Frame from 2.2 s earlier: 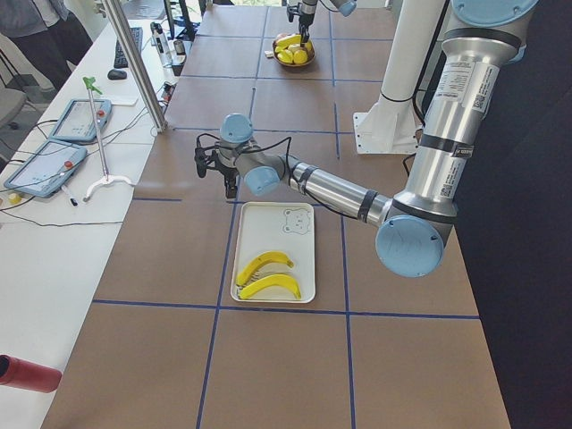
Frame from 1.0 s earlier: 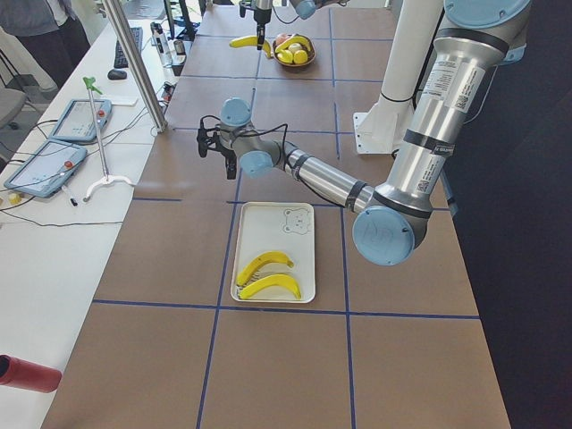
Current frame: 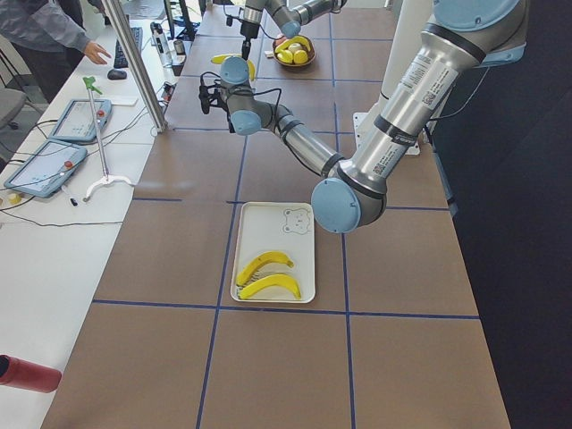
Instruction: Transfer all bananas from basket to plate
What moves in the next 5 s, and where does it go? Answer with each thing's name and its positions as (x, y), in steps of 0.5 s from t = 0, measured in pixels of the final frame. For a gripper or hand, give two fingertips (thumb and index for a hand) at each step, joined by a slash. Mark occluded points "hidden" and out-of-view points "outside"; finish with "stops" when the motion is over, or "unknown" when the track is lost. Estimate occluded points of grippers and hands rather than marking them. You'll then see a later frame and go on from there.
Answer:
yellow banana: (234, 62) (244, 72) (254, 78) (262, 83) (267, 84) (266, 88) (263, 101) (259, 113) (264, 122) (270, 129) (271, 133)
human hand on the left: (110, 56)/(106, 63) (121, 68)/(125, 75) stops
human hand on the right: (106, 18)/(110, 24) (110, 20)/(115, 22) (112, 28)/(117, 27) stops
robot's left gripper: (232, 130)/(229, 108) (241, 112)/(236, 89) (251, 94)/(245, 72) (259, 91)/(253, 70) (262, 93)/(256, 74) (261, 88)/(258, 79) (259, 90)/(257, 81) (255, 115)/(253, 106) (256, 125)/(252, 118) (264, 135)/(260, 127) (265, 142)/(261, 135)
robot's right gripper: (243, 71)/(243, 69) (253, 78)/(252, 78) (264, 86)/(263, 86) (273, 92)/(271, 93) (273, 92)/(272, 93) (274, 91)/(272, 92) (266, 77)/(263, 80) (259, 69)/(258, 70) (254, 69)/(257, 67) (255, 67)/(259, 61) (260, 68)/(263, 62)

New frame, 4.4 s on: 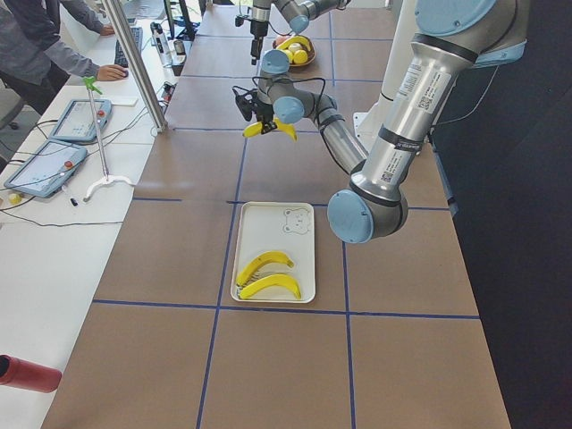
yellow banana: (270, 129) (271, 133) (271, 136) (272, 140) (271, 141) (270, 141) (269, 141) (269, 142) (269, 146) (270, 162) (270, 179)
robot's left gripper: (263, 134)/(259, 126) (265, 141)/(261, 134) (266, 146)/(262, 139) (265, 147)/(261, 139) (264, 147)/(260, 140) (263, 147)/(258, 140) (261, 147)/(257, 140) (261, 147)/(257, 140) (262, 149)/(257, 142) (262, 156)/(257, 149) (263, 187)/(257, 181)
robot's right gripper: (255, 67)/(258, 62) (260, 68)/(263, 61) (261, 69)/(264, 61) (261, 69)/(264, 62) (261, 69)/(264, 62) (261, 69)/(264, 62) (261, 69)/(263, 62) (261, 69)/(263, 62) (261, 69)/(264, 62) (262, 69)/(265, 61) (266, 60)/(267, 50)

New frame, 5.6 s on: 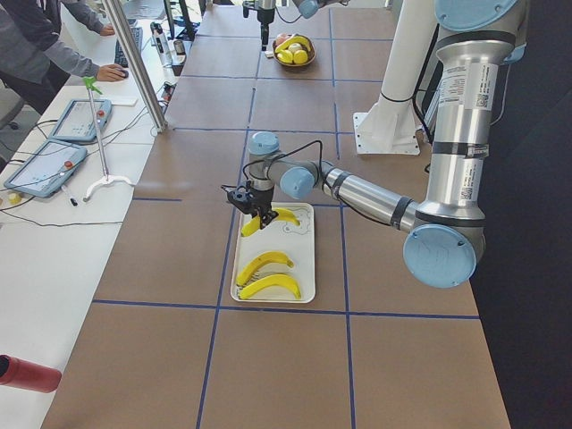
yellow banana: (270, 220) (268, 229) (266, 238) (265, 242) stops
yellow banana: (294, 43) (294, 43) (294, 43) (294, 43) (294, 43) (294, 43) (294, 43) (294, 43) (294, 43) (291, 37) (281, 28)
human hand on the left: (122, 68)/(128, 73) (121, 68)/(127, 73) (120, 67)/(126, 73) (115, 47)/(121, 54) (102, 16)/(106, 24) (65, 43)/(64, 50) (35, 65)/(31, 72) (41, 62)/(41, 69) (51, 48)/(51, 56) (55, 43)/(54, 51) (49, 50)/(47, 58)
human hand on the right: (113, 32)/(119, 30) (113, 32)/(119, 30) (113, 32)/(119, 30) (112, 32)/(118, 29) (110, 31)/(117, 29) outside outside outside outside (81, 13)/(83, 20) (82, 21)/(83, 29)
robot's left gripper: (262, 228)/(255, 222) (262, 239)/(254, 229) (251, 249)/(246, 226) (235, 286)/(242, 259) (228, 273)/(232, 244) (227, 260)/(231, 231) (227, 259)/(231, 231) (227, 258)/(231, 230) (228, 257)/(232, 229) (228, 255)/(232, 227) (226, 245)/(231, 217)
robot's right gripper: (265, 53)/(264, 42) (260, 44)/(258, 33) (257, 29)/(254, 19) (264, 8)/(260, 0) (271, 3)/outside (284, 18)/(281, 13) (296, 36)/(293, 32) (299, 44)/(296, 39) (299, 45)/(297, 43) (297, 40)/(296, 39) (287, 25)/(285, 24)

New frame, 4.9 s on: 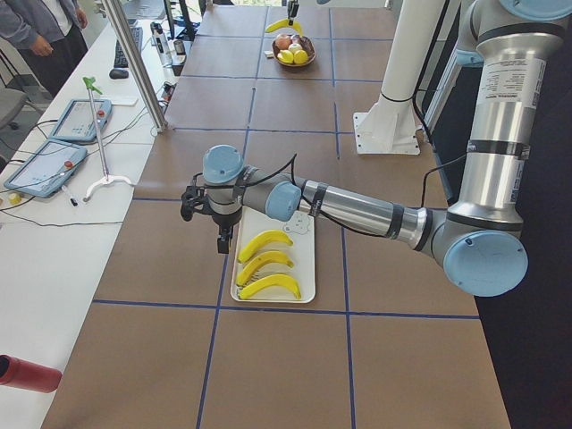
yellow banana: (284, 26) (271, 32) (258, 38) (245, 43) (247, 57) (250, 71) (253, 83) (257, 87) (258, 85) stops
human hand on the left: (50, 47)/(48, 55) (46, 56)/(44, 63) (41, 64)/(39, 71) (37, 72)/(35, 79) (47, 65)/(47, 72) (59, 57)/(59, 65) (67, 51)/(69, 58) (63, 50)/(63, 57) (62, 52)/(61, 59) stops
human hand on the right: (84, 20)/(85, 28) (78, 23)/(79, 31) (72, 27)/(73, 34) (66, 31)/(66, 37) outside outside outside (86, 28)/(86, 34) stops
robot's left gripper: (226, 250)/(232, 222) (225, 221)/(230, 195) (227, 178)/(229, 154) (234, 151)/(234, 128) (240, 126)/(239, 104) (246, 110)/(243, 87) (249, 99)/(245, 77) (251, 94)/(245, 73) (253, 94)/(246, 75) (252, 93)/(246, 77) (251, 90)/(247, 81)
robot's right gripper: (291, 28)/(289, 27) (272, 23)/(271, 22) (257, 31)/(257, 30) (252, 44)/(252, 43) (253, 61)/(253, 60) (258, 73)/(258, 72) (263, 83)/(263, 82) (266, 87)/(265, 86) (267, 86)/(267, 85) stops

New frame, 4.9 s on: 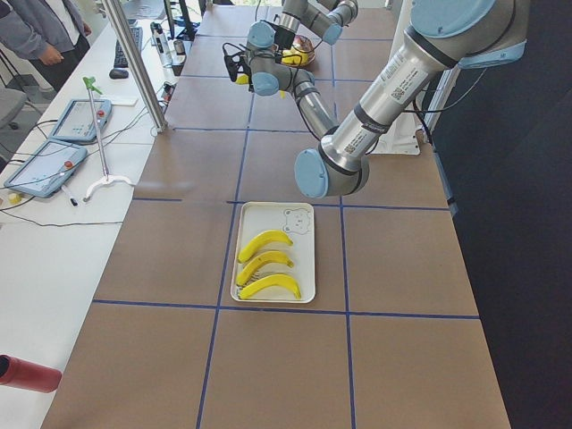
yellow banana: (261, 83) (261, 84) (260, 87) (259, 95) (252, 129) (251, 169) (257, 202) (262, 233) (262, 233) (262, 233) hidden
human hand on the left: (61, 55)/(59, 63) (62, 55)/(61, 62) (62, 55)/(61, 62) (62, 55)/(61, 62) (62, 54)/(62, 61) (63, 53)/(63, 61) (64, 53)/(64, 60) (64, 53)/(65, 60) (65, 54)/(65, 60) (66, 54)/(66, 60) (72, 49)/(71, 55)
robot's left gripper: (251, 91)/(247, 79) (250, 89)/(248, 81) (250, 89)/(247, 82) (248, 93)/(246, 86) (241, 135)/(237, 128) (239, 193)/(234, 187) (246, 231)/(240, 226) (250, 241)/(240, 232) (245, 242)/(236, 221) (225, 260)/(229, 233) (236, 294)/(247, 265)
robot's right gripper: (270, 83)/(270, 82) (271, 83)/(271, 83) (271, 84)/(271, 83) (269, 75)/(269, 74) (263, 66)/(265, 62) (258, 61)/(260, 53) (257, 58)/(258, 49) (256, 56)/(257, 48) (253, 42)/(253, 31) (258, 19)/(254, 10) (271, 6)/outside

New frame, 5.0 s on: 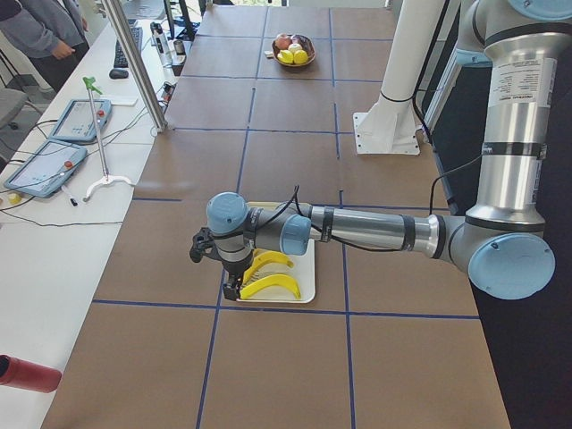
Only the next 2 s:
robot's left gripper: (236, 294)/(247, 265) (250, 305)/(260, 275) (258, 308)/(267, 277) (255, 302)/(265, 272) (256, 304)/(266, 273)
robot's right gripper: (271, 6)/outside (279, 7)/(277, 0) stops

